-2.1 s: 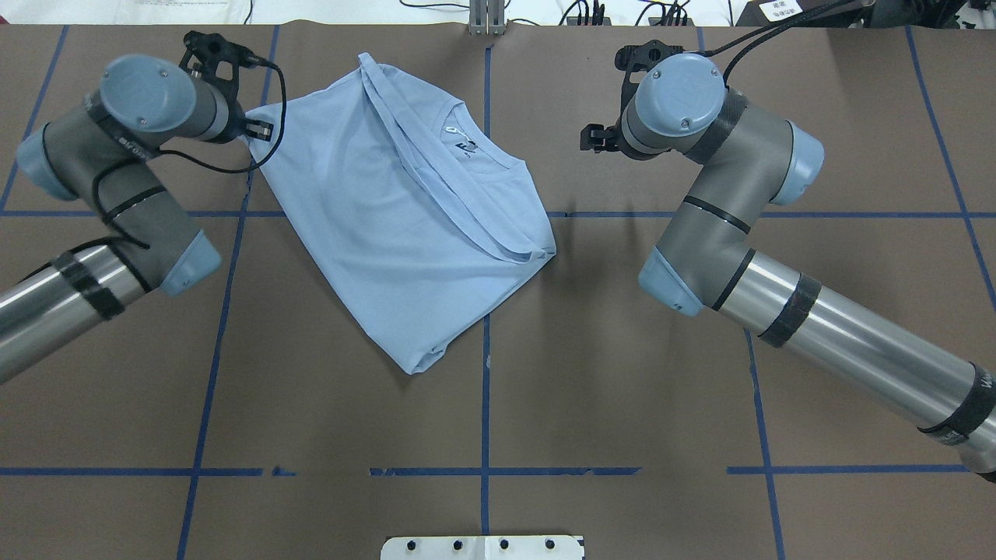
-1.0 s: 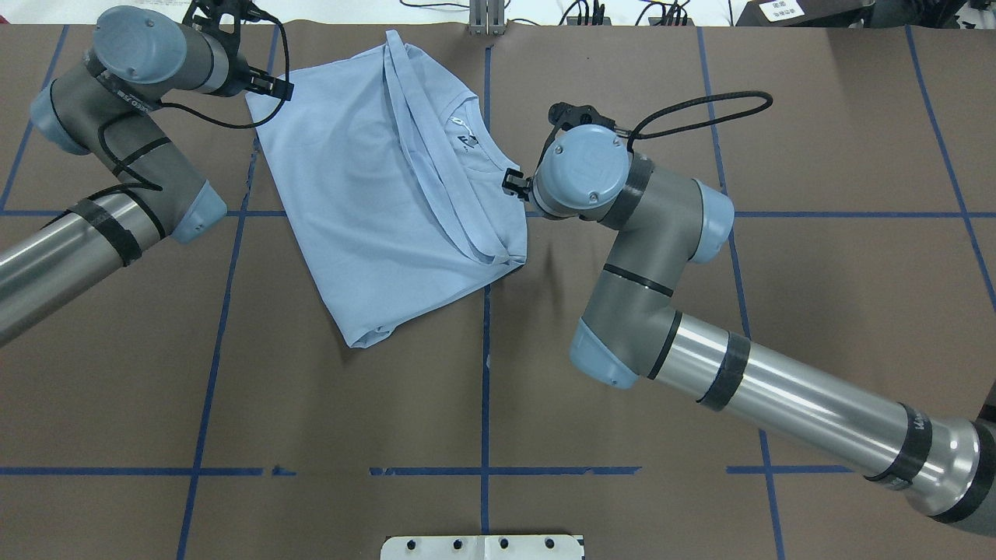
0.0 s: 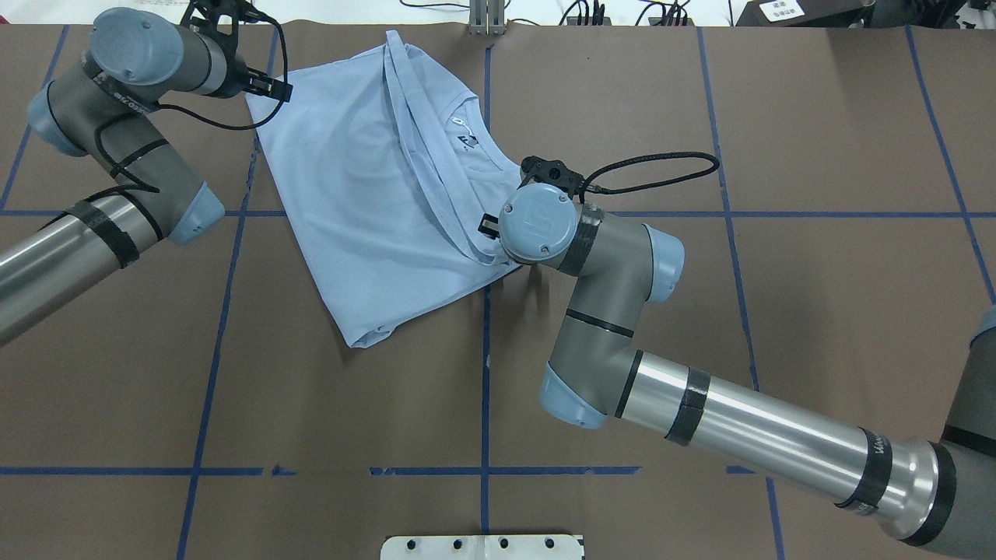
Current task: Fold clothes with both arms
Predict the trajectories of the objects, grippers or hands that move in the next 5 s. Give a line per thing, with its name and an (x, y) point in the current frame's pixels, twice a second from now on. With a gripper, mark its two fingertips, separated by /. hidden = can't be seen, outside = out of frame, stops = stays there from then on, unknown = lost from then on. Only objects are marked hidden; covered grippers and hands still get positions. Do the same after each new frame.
light blue shirt: (383, 187) (383, 187) (390, 194) (464, 259) (478, 275) (492, 291) (498, 299) stops
robot's left gripper: (235, 72)/(286, 91) (234, 74)/(284, 92) (235, 72)/(286, 91) (237, 71)/(287, 90) (240, 70)/(290, 88) (245, 73)/(296, 90) (246, 85)/(296, 102) (246, 87)/(295, 104) (246, 87)/(296, 105) (250, 93)/(300, 109) (256, 100)/(305, 115)
robot's right gripper: (508, 240)/(536, 252) (517, 247)/(518, 247) (530, 252)/(530, 252) (587, 341)/(588, 341) (614, 399)/(616, 400) (552, 355)/(598, 359) (513, 303)/(567, 299) (515, 296)/(542, 293) (524, 295)/(531, 295) (546, 281)/(546, 281) (595, 272)/(595, 272)

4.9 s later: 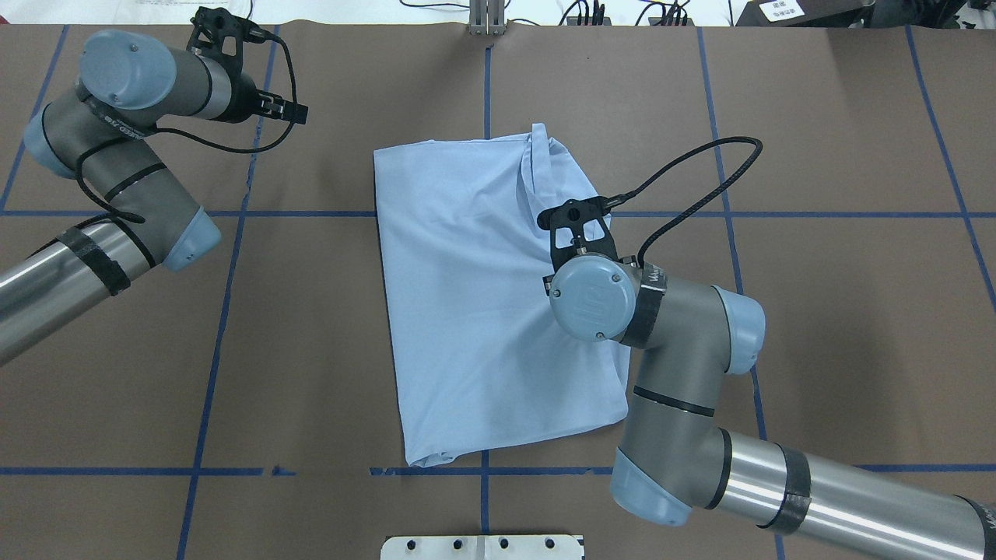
robot's left gripper: (255, 99)/(305, 115) (255, 103)/(304, 118) (256, 103)/(305, 119) (256, 104)/(305, 119) (253, 106)/(303, 121) (253, 106)/(302, 121) (253, 106)/(302, 121) (253, 106)/(302, 121) (253, 106)/(302, 121) (263, 107)/(312, 120) (317, 194)/(365, 194)
robot's right gripper: (590, 271)/(590, 271) (591, 277)/(601, 275) (541, 222)/(595, 217) (514, 161)/(562, 162) (528, 168)/(561, 167) (532, 176)/(561, 175) (548, 177)/(548, 177) (559, 178)/(559, 178) (583, 189)/(583, 189) (569, 172)/(596, 172) (583, 175)/(637, 180)

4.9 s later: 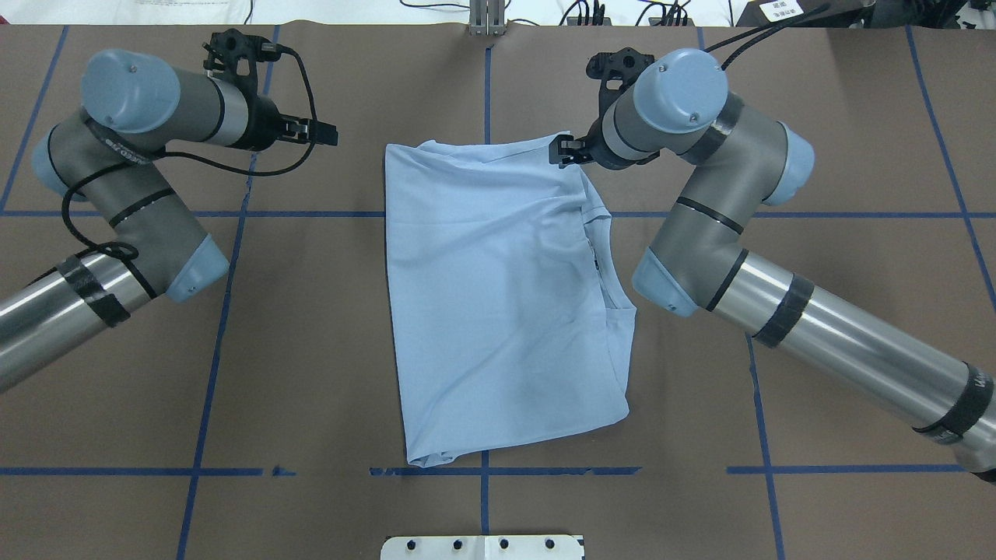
robot's left gripper: (310, 175)/(358, 177) (341, 315)/(389, 310) (364, 427)/(410, 413) (396, 469)/(430, 455) (415, 468)/(443, 454) (413, 458)/(442, 443) (410, 456)/(441, 440) (410, 457)/(440, 442) (418, 456)/(436, 446) (431, 451)/(433, 450) (432, 446)/(433, 445)
robot's right gripper: (575, 170)/(628, 174) (621, 227)/(675, 244) (620, 269)/(674, 293) (618, 272)/(671, 296) (617, 273)/(670, 297) (614, 275)/(667, 299) (612, 277)/(665, 301) (613, 278)/(666, 302) (610, 281)/(664, 304) (605, 291)/(656, 316) (602, 330)/(637, 353)

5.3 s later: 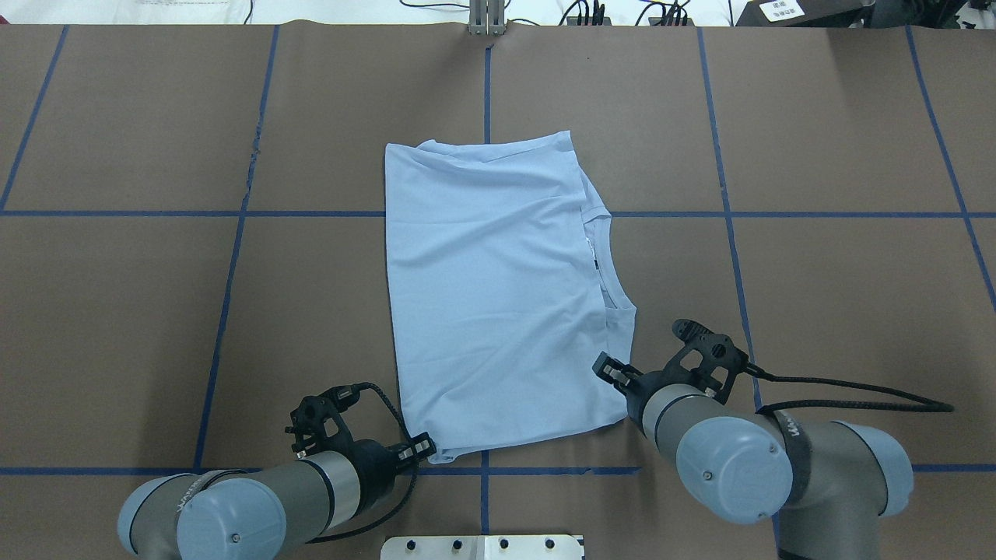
light blue shirt: (503, 297) (503, 297) (503, 297) (503, 297) (503, 297) (503, 297) (503, 297) (503, 298) (503, 308) (508, 349) (504, 326)
robot's left gripper: (432, 446)/(434, 445) (433, 447)/(434, 446) (432, 447)/(434, 447) (433, 447)/(434, 447) (433, 447)/(434, 447) (433, 448)/(434, 447) (433, 448)/(435, 447) (434, 447)/(436, 446) (435, 445)/(437, 444) (409, 452)/(411, 451) (418, 362)/(420, 361)
robot's right gripper: (606, 363)/(643, 386) (587, 382)/(623, 403) (593, 381)/(629, 400) (597, 383)/(631, 401) (598, 385)/(631, 402) (600, 386)/(630, 402) (606, 388)/(621, 396) (609, 387)/(610, 388) (608, 380)/(609, 380) (636, 395)/(637, 395) (599, 343)/(600, 344)

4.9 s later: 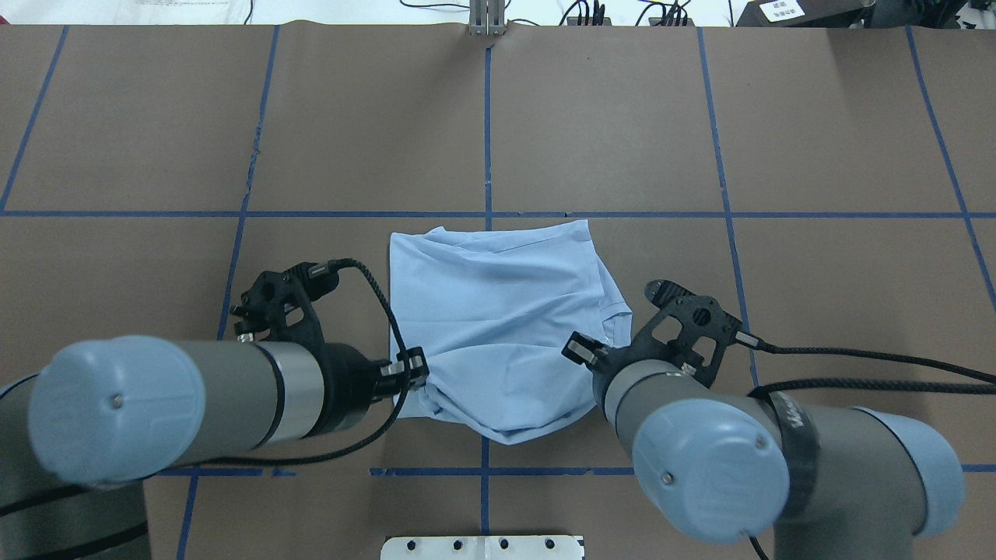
light blue shirt: (504, 328) (503, 315) (503, 303) (503, 296) (503, 291) stops
robot's left gripper: (417, 379)/(419, 379) (403, 274)/(405, 274) (403, 240)/(405, 240) (398, 231)/(399, 230) (395, 226)/(405, 224) (370, 218)/(422, 213) (368, 216)/(421, 211) (367, 214)/(421, 208) (367, 213)/(421, 207) (368, 215)/(421, 209) (370, 227)/(423, 222)
robot's right gripper: (602, 355)/(604, 356) (578, 267)/(579, 268) (568, 228)/(569, 228) (572, 221)/(573, 221) (564, 211)/(585, 220) (524, 216)/(580, 227) (507, 257)/(565, 255) (518, 250)/(573, 244) (539, 207)/(593, 200) (570, 149)/(624, 143) (563, 125)/(618, 123)

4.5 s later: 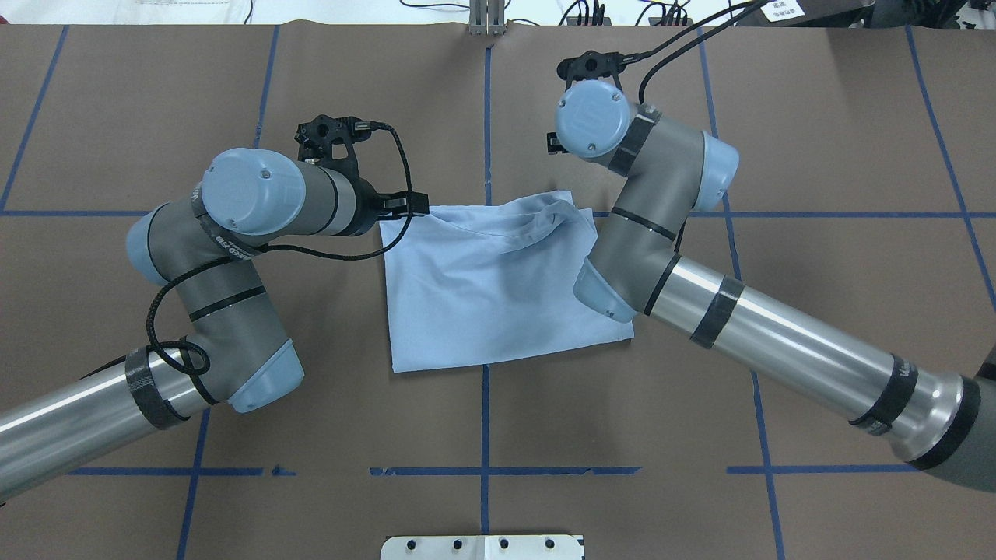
light blue shirt: (503, 285) (503, 285) (503, 285) (503, 285) (503, 285) (503, 283) (503, 283) (504, 282) (507, 280) (516, 271) (521, 264)
robot's left gripper: (368, 215)/(421, 210) (370, 227)/(423, 222) (379, 231)/(431, 226) (388, 244)/(441, 240) (380, 233)/(431, 229) (348, 193)/(400, 190) (341, 168)/(395, 167) stops
robot's right gripper: (570, 147)/(624, 141) (563, 125)/(618, 123) (562, 125)/(617, 123) (562, 126)/(617, 124) (562, 126)/(618, 124) (552, 132)/(607, 131) (517, 175)/(568, 182) (534, 206)/(566, 210) (551, 204)/(556, 204) (577, 182)/(578, 182) (576, 169)/(594, 170)

